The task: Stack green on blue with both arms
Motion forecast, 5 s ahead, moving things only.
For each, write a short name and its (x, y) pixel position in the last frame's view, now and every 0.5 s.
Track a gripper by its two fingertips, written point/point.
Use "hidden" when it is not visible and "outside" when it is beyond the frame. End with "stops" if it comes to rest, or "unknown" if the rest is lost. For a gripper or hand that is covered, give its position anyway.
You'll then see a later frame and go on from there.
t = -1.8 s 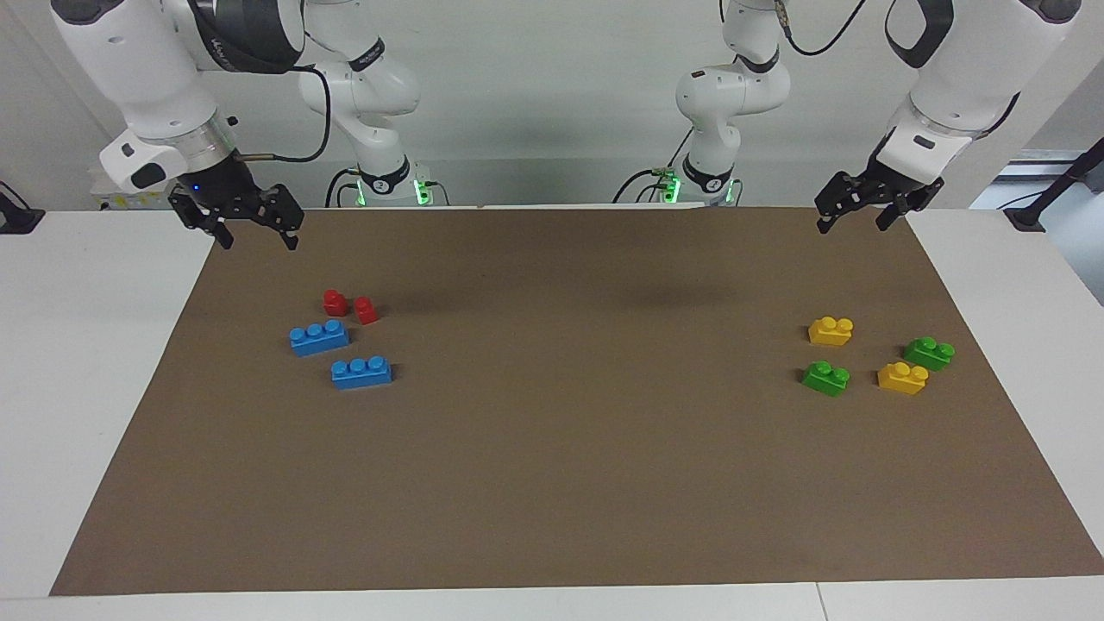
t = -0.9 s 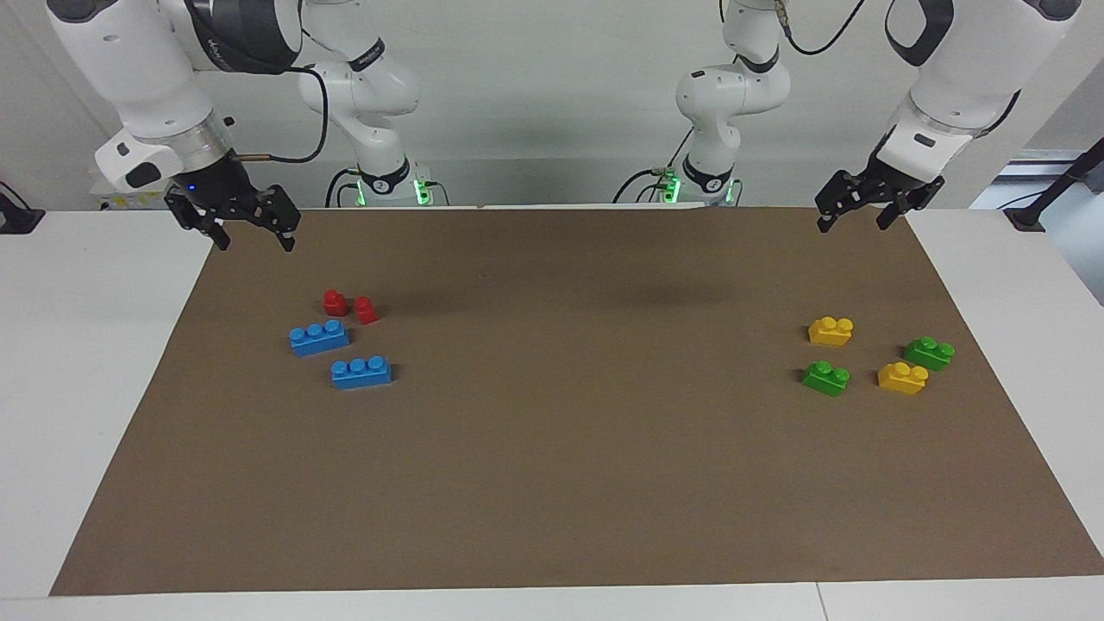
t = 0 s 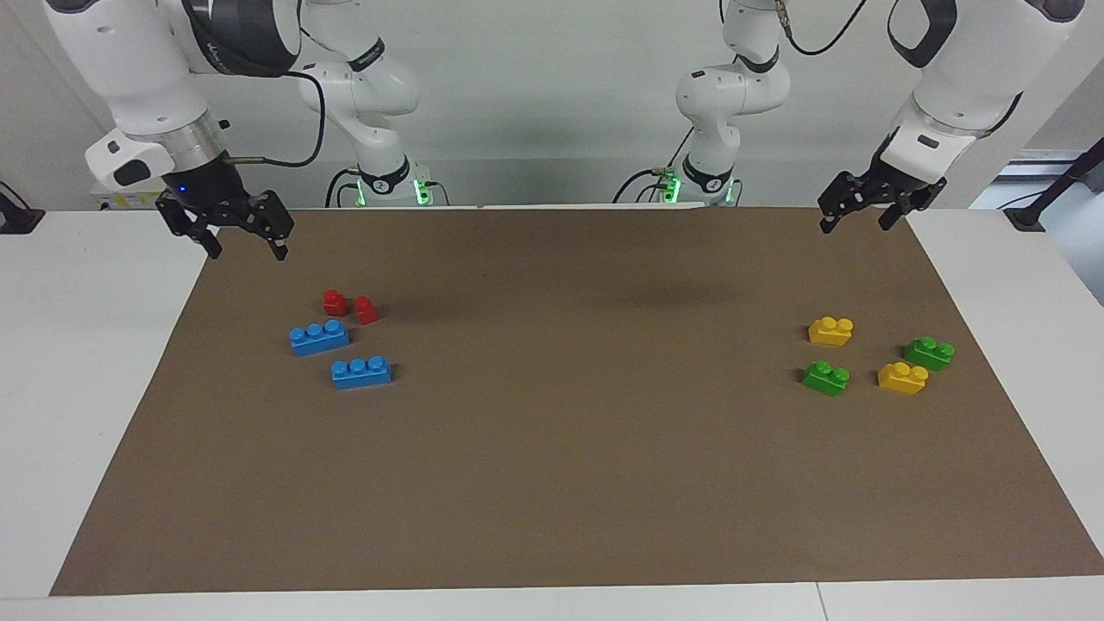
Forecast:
long blue brick: (361, 371) (361, 371) (361, 371) (361, 371) (361, 371) (361, 371) (361, 371) (361, 371) (361, 371) (361, 371) (392, 360)
robot's left gripper: (832, 230)/(886, 226) (839, 245)/(887, 233) (838, 270)/(874, 248) (846, 319)/(867, 288) (851, 364)/(860, 328) (846, 387)/(853, 350) (843, 401)/(848, 363) (836, 403)/(840, 366) (834, 403)/(838, 366) (832, 395)/(833, 382) (832, 396)/(833, 383)
robot's right gripper: (220, 259)/(279, 261) (263, 288)/(291, 316) (304, 317)/(301, 360) (317, 331)/(312, 375) (328, 340)/(322, 384) (336, 350)/(331, 394) (344, 354)/(341, 396) (348, 358)/(344, 399) (352, 361)/(349, 398) (357, 374)/(355, 390) (363, 366)/(361, 382)

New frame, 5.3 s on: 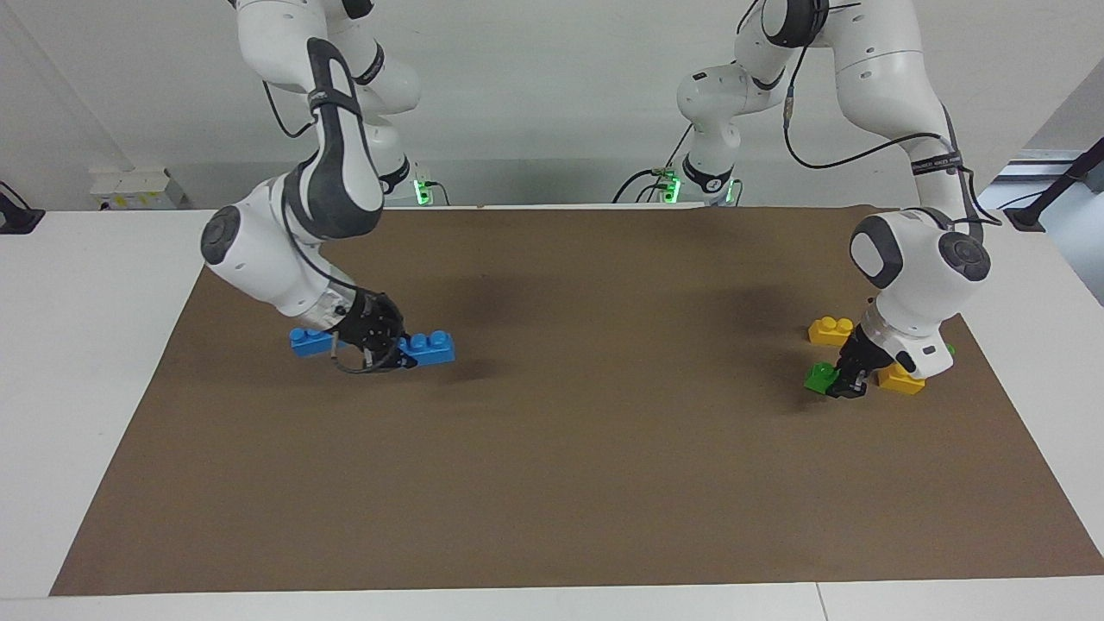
long blue brick: (426, 348) (513, 328) (562, 319) (577, 319) stops
green brick: (826, 378) (802, 354) (758, 325) (691, 312) (639, 300) (612, 296) (597, 301) (591, 307) stops
robot's left gripper: (835, 395)/(837, 381) (815, 368)/(815, 353) (768, 340)/(766, 325) (702, 328)/(699, 312) (646, 312)/(643, 298) (622, 309)/(618, 296) (611, 315)/(607, 302) (601, 320)/(598, 307) (599, 325)/(596, 312) (599, 329)/(596, 313) (634, 341)/(626, 305)
robot's right gripper: (416, 349)/(415, 366) (503, 328)/(503, 344) (555, 317)/(555, 331) (568, 320)/(569, 334) (576, 324)/(577, 338) (575, 326)/(576, 340) (575, 327)/(576, 341) (575, 327)/(576, 341) (575, 327)/(576, 341) (575, 327)/(576, 341) (569, 315)/(570, 350)

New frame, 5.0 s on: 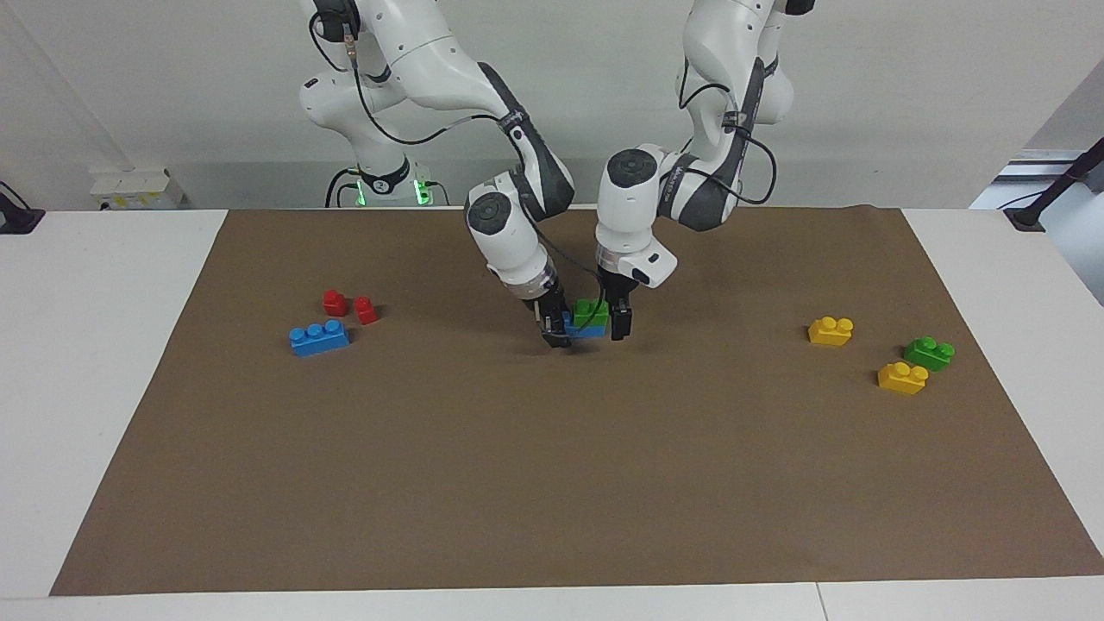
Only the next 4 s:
robot's left gripper: (632, 341)/(625, 305) (681, 331)/(675, 293) (727, 329)/(733, 291) (779, 327)/(804, 295) (826, 300)/(871, 281) (837, 257)/(887, 246) (839, 240)/(892, 233) stops
robot's right gripper: (569, 315)/(570, 350) (550, 322)/(550, 359) (454, 331)/(467, 367) (339, 307)/(374, 329) (287, 257)/(341, 261) (251, 244)/(308, 247) (237, 246)/(294, 249) (234, 245)/(291, 249) (227, 245)/(287, 248)

